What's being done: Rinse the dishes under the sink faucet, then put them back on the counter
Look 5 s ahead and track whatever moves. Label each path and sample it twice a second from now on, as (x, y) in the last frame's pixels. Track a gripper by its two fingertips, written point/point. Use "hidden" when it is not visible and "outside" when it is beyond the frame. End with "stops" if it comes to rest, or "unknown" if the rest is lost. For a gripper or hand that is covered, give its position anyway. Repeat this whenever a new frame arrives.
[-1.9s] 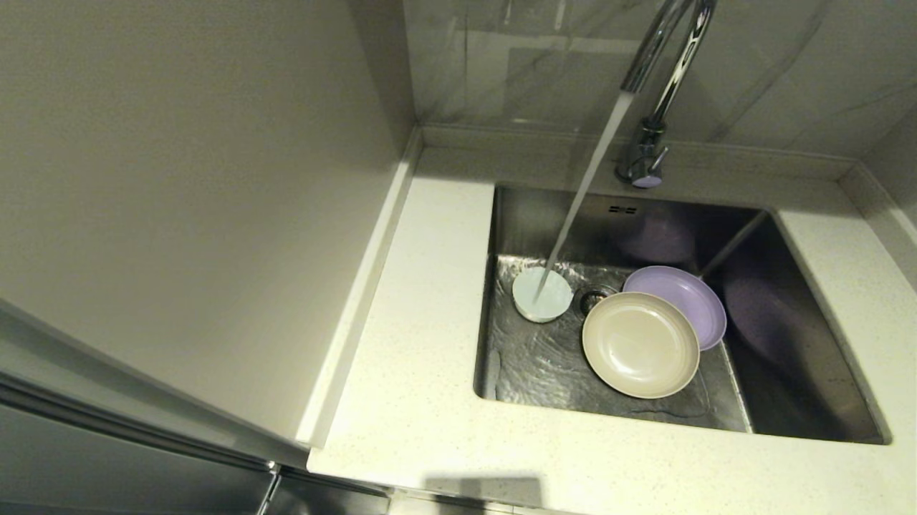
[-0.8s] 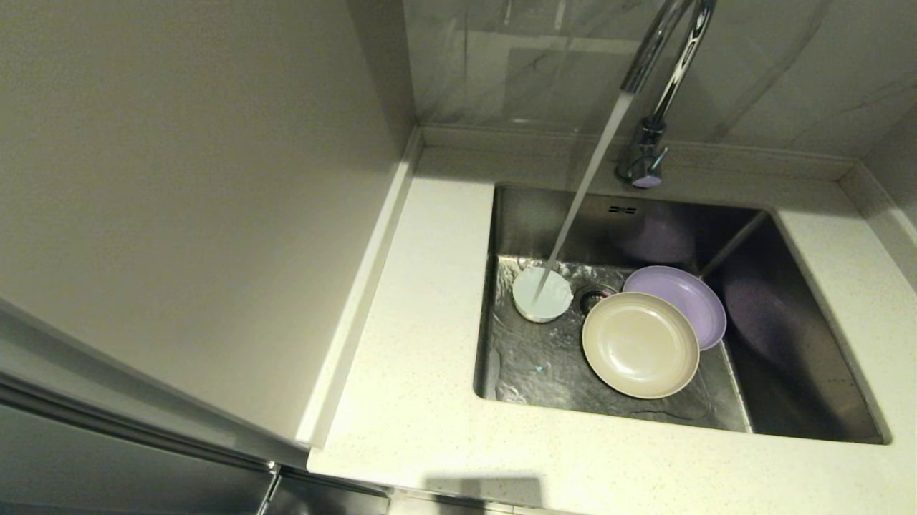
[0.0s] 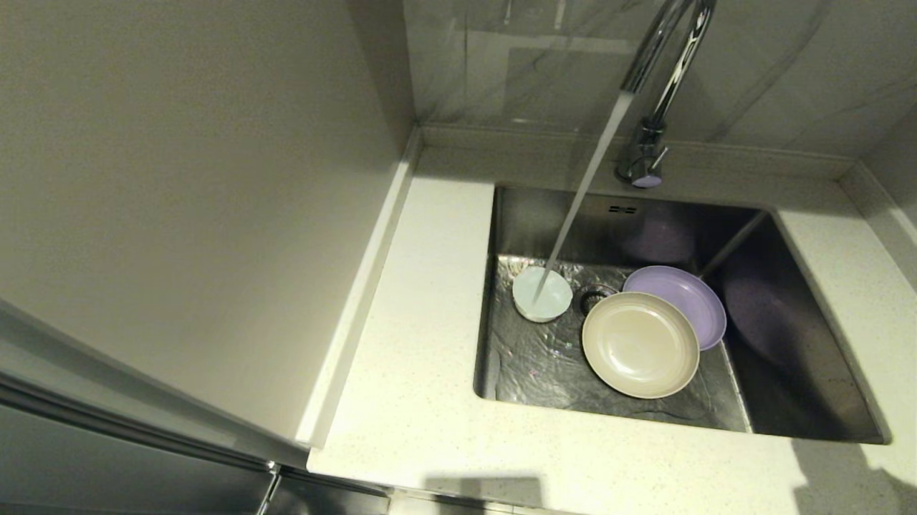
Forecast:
robot's right gripper: outside (799, 169)/(800, 170) (680, 172)/(681, 173) (655, 161)/(656, 162) (651, 130)/(652, 130) (667, 146)/(668, 146) (718, 269)/(719, 269) (697, 276)/(713, 267) (685, 302)/(713, 284) (685, 329)/(712, 305) (678, 341)/(706, 316)

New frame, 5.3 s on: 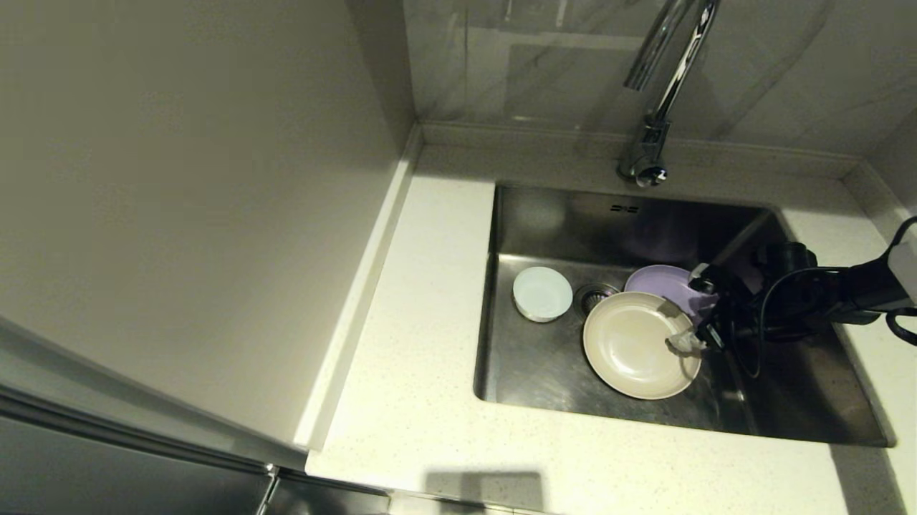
beige plate: (642, 345) (645, 346) (667, 338) (702, 314) (754, 231) (818, 91) (868, 76) (905, 49) (916, 0) hidden hidden
robot's right gripper: (674, 343)/(701, 318) (677, 339)/(691, 326) (702, 305)/(702, 304) (746, 290)/(746, 289) (794, 246)/(796, 245) outside outside outside outside stops

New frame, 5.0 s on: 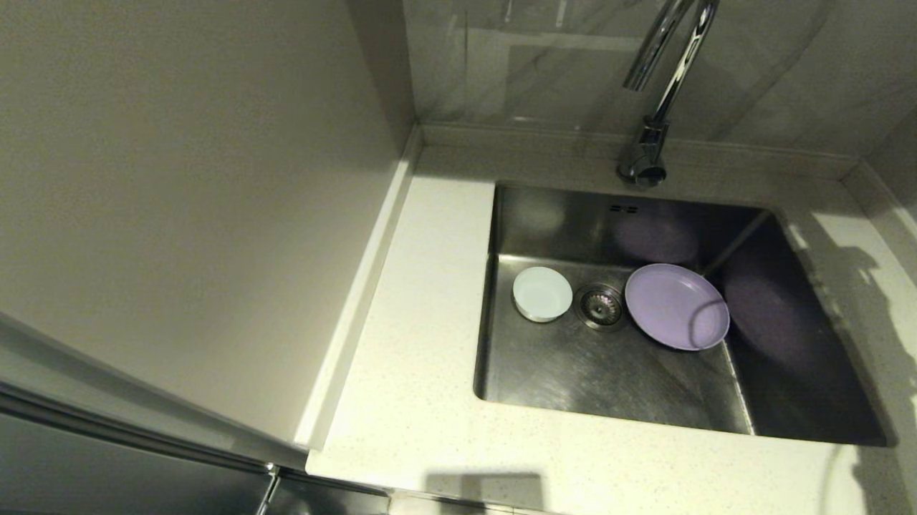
beige plate: hidden hidden (859, 166) (860, 193) (834, 216) (765, 250) (614, 298) stops
robot's right gripper: outside outside outside outside outside (916, 196)/outside (904, 203)/outside (831, 233)/(900, 226) (697, 283)/(745, 265) (647, 306)/(688, 289) (632, 311)/(671, 296)

